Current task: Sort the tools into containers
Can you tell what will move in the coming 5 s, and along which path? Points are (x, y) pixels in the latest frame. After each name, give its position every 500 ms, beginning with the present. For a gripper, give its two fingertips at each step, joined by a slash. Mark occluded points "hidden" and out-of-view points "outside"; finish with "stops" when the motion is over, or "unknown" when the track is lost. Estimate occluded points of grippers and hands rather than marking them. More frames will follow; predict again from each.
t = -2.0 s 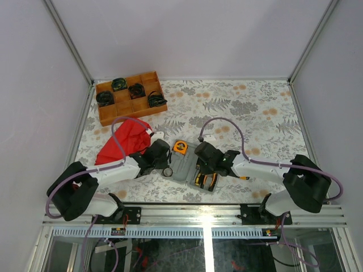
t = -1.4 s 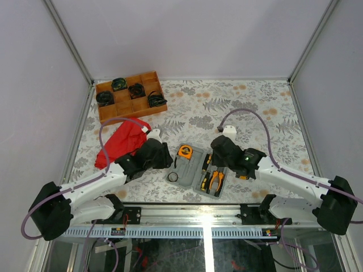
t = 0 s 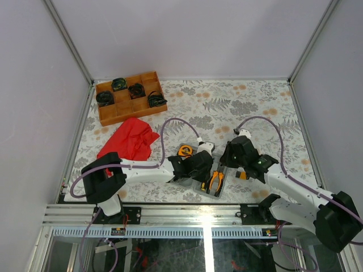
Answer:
robot's right gripper: (221, 159)/(224, 160) (223, 159)/(226, 160) (221, 159)/(225, 160) (219, 159)/(224, 160) (221, 157)/(226, 158) (221, 159)/(226, 160) (221, 159)/(226, 160) (221, 159)/(226, 160) (216, 164)/(221, 165) (208, 161)/(212, 162) (208, 156)/(212, 157)

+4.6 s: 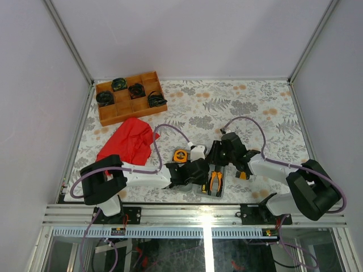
open grey tool case: (197, 173) (197, 173) (197, 173) (197, 173) (197, 173) (196, 173) (196, 174) (195, 174) (191, 176) (189, 177) (189, 177)
robot's left gripper: (205, 177)/(207, 177) (205, 177)/(206, 177) (205, 177)/(206, 177) (205, 177)/(206, 177) (205, 177)/(206, 177) (205, 176)/(206, 177) (205, 176)/(207, 176) (205, 176)/(206, 176) (201, 177)/(201, 177) (196, 178)/(197, 178) (191, 177)/(191, 177)
robot's right gripper: (205, 160)/(209, 161) (209, 155)/(212, 155) (211, 160)/(212, 161) (209, 161)/(210, 161) (208, 162)/(208, 162) (208, 162)/(208, 162) (207, 163)/(207, 163) (207, 163)/(207, 163) (201, 164)/(201, 164) (199, 164)/(199, 164) (209, 168)/(209, 168)

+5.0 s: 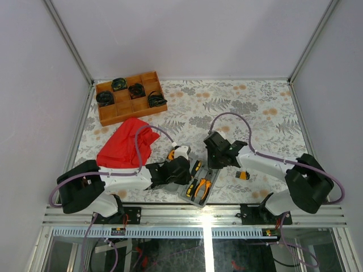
robot's left gripper: (190, 177)/(190, 177) (189, 173)/(191, 174) (190, 182)/(195, 183) (193, 180)/(196, 181) (196, 179)/(198, 180) (198, 178)/(200, 179) (195, 176)/(201, 178) (189, 179)/(196, 182) (191, 182)/(196, 184) (194, 183)/(197, 184) (195, 183)/(197, 184)
robot's right gripper: (209, 167)/(209, 167) (209, 160)/(212, 160) (211, 163)/(214, 163) (212, 164)/(215, 163) (212, 164)/(215, 164) (215, 164)/(218, 164) (216, 162)/(219, 162) (216, 163)/(219, 163) (217, 165)/(220, 165) (216, 166)/(220, 166) (211, 164)/(212, 164)

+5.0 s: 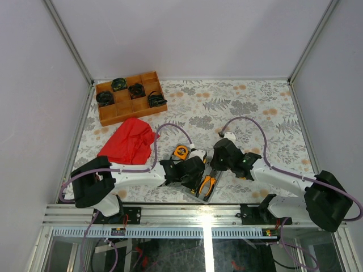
robot's right gripper: (211, 164)/(211, 164) (208, 165)/(208, 165) (207, 164)/(207, 164) (206, 162)/(207, 162) (207, 162)/(207, 162) (208, 161)/(208, 161) (209, 161)/(209, 161) (209, 162)/(209, 162) (207, 162)/(207, 162) (204, 162)/(204, 162) (203, 163)/(203, 163)

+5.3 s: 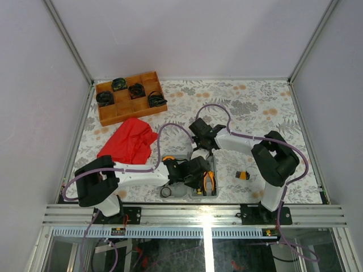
open grey tool case: (188, 177) (191, 178) (194, 179) (198, 180) (201, 182) (203, 183) (202, 184) (199, 184) (196, 184) stops
robot's left gripper: (197, 185)/(200, 186) (198, 184)/(201, 185) (207, 187)/(210, 188) (210, 188)/(213, 189) (212, 189)/(215, 190) (213, 189)/(215, 190) (211, 192)/(214, 192) (212, 189)/(212, 190) (197, 189)/(198, 190) (190, 176)/(193, 176) (179, 175)/(182, 175)
robot's right gripper: (199, 163)/(199, 163) (199, 163)/(199, 163) (210, 165)/(210, 165) (211, 166)/(211, 166) (211, 168)/(211, 168) (211, 168)/(211, 168) (210, 166)/(210, 166) (212, 158)/(214, 158) (218, 156)/(221, 157) (209, 162)/(213, 162) (208, 169)/(211, 169)

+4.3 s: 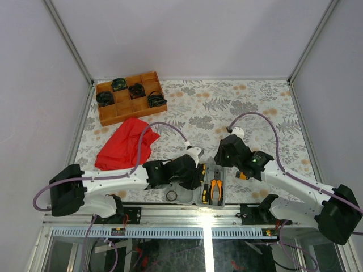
open grey tool case: (196, 184) (196, 184) (196, 184) (196, 183) (195, 183) (195, 182) (194, 180) (192, 177) (192, 173) stops
robot's left gripper: (198, 182)/(200, 183) (180, 174)/(183, 175) (174, 176)/(177, 176) (165, 173)/(169, 173) (164, 174)/(168, 174) (164, 174)/(168, 174) (164, 175)/(168, 175) (165, 173)/(169, 173) (168, 170)/(173, 171) (176, 170)/(182, 172) (183, 181)/(189, 184)
robot's right gripper: (215, 158)/(218, 159) (208, 167)/(210, 168) (211, 163)/(214, 163) (207, 162)/(212, 158) (205, 160)/(207, 158) (208, 162)/(211, 158) (208, 163)/(211, 159) (208, 162)/(210, 160) (213, 166)/(215, 165) (212, 161)/(217, 159) (211, 167)/(216, 165)

